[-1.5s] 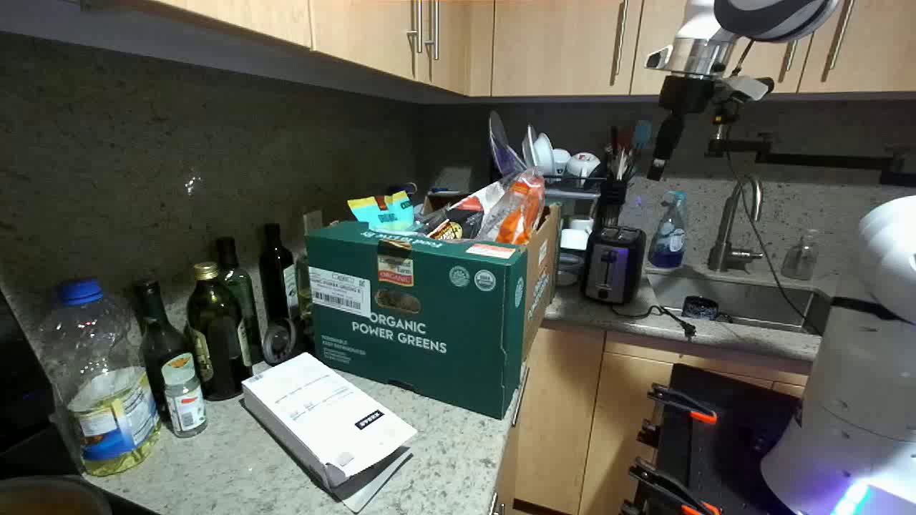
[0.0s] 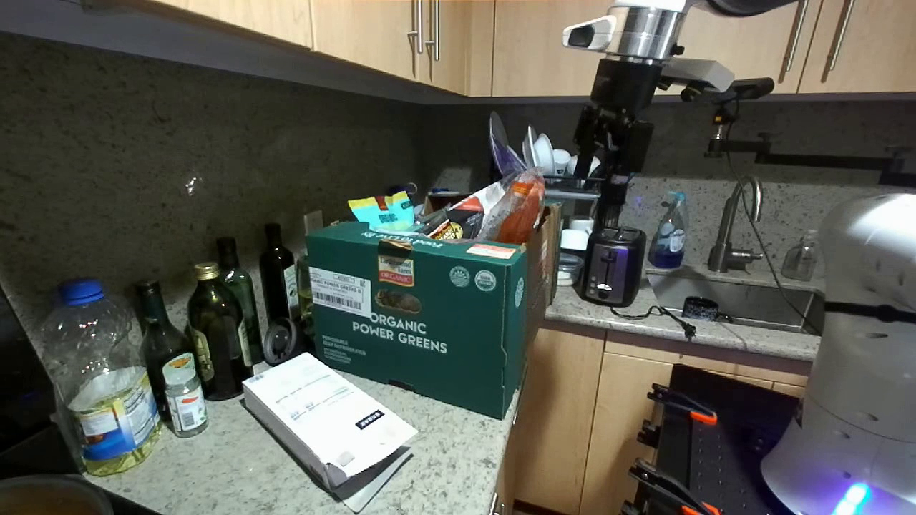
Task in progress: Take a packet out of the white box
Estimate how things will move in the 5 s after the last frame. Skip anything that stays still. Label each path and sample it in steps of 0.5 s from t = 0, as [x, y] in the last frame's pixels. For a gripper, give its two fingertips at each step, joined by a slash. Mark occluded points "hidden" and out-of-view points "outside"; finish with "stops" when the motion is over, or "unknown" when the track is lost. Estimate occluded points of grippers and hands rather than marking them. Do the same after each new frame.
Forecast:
gripper: [578, 178]/[605, 198] [573, 185]/[602, 206] [563, 187]/[594, 209] [517, 182]/[561, 209] [441, 248]/[487, 282] [420, 292]/[465, 326] [419, 292]/[465, 325] [408, 369]/[455, 405] [429, 465]/[446, 481] [448, 485]/[448, 486] [445, 506]/[445, 507]

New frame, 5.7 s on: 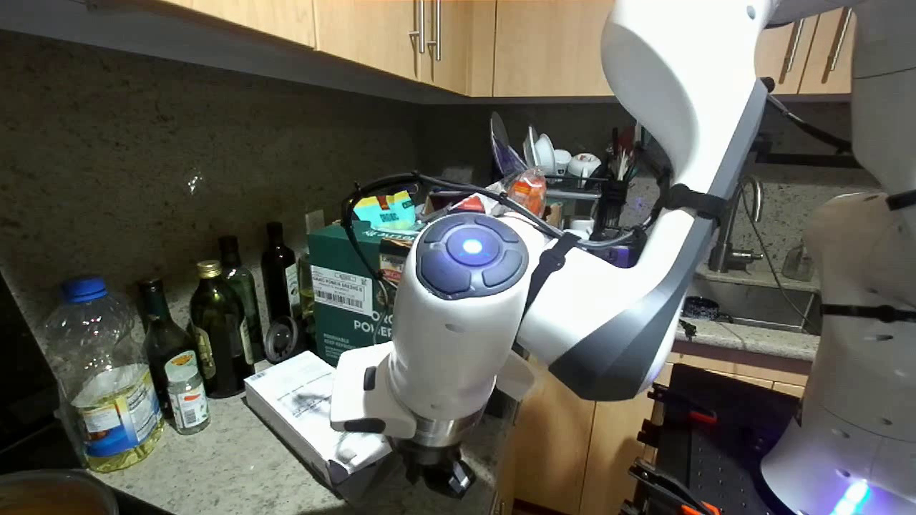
gripper: [414, 475]/[414, 475] [407, 508]/[408, 508] [405, 511]/[405, 512] [401, 507]/[402, 507] [389, 487]/[390, 488] [383, 461]/[383, 462] [374, 451]/[374, 451] [358, 432]/[358, 433] [355, 413]/[355, 414] [359, 421]/[360, 422] [358, 425]/[358, 425]

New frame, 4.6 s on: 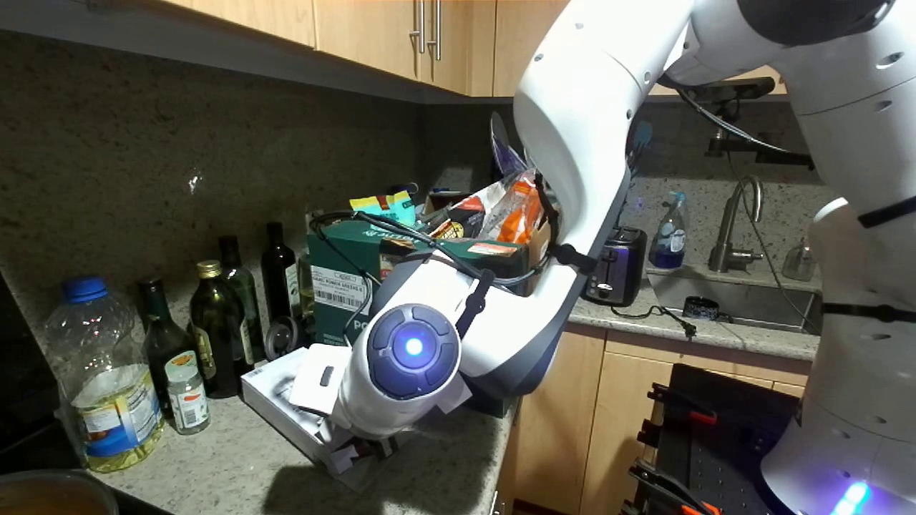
gripper: [359, 422]/[359, 423] [358, 427]/[359, 428] [359, 438]/[364, 446] [361, 444]/[364, 450] [368, 466]/[368, 467] [359, 453]/[369, 470] [352, 445]/[366, 470] [352, 448]/[361, 464] [347, 444]/[352, 454] stops

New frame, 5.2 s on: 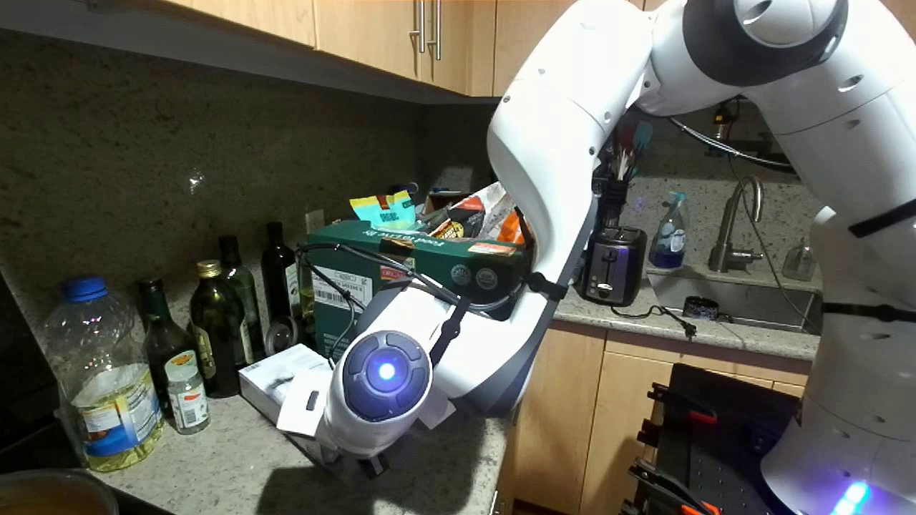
dark red snack packet: hidden hidden hidden hidden hidden hidden hidden hidden [303, 481] [317, 458] [348, 446]
gripper: [350, 440]/[353, 444] [351, 441]/[351, 442] [346, 437]/[359, 458] [349, 445]/[352, 450] [350, 447]/[350, 448] [335, 479]/[336, 479] [334, 514]/outside [322, 494]/[322, 495] [307, 447]/[308, 447] [310, 420]/[310, 420] [346, 411]/[347, 412]

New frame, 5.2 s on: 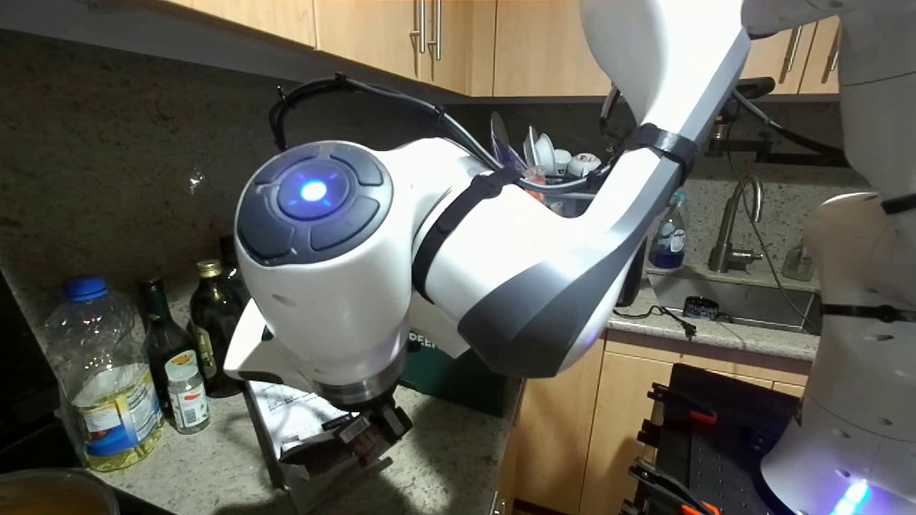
dark red snack packet: [361, 441] [415, 450] [426, 429] [421, 401] [413, 418] hidden hidden hidden hidden hidden hidden
gripper: [369, 409]/[369, 410] [413, 414]/[413, 415] [433, 398]/[433, 398] [428, 370]/[428, 371] [419, 386]/[419, 386] [406, 447]/[407, 448] [395, 512]/[396, 512] outside outside outside [390, 498]/outside

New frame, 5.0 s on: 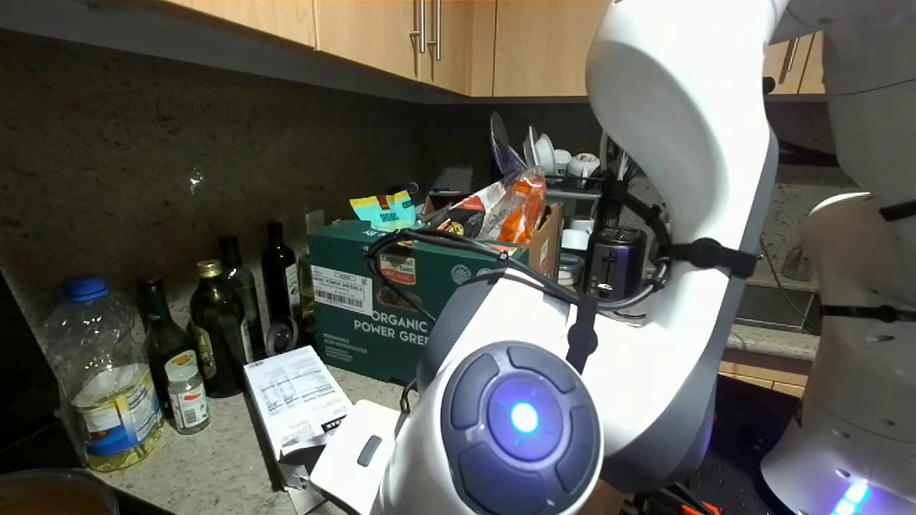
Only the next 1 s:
gripper: [390, 498]/outside [390, 466]/outside [402, 428]/outside

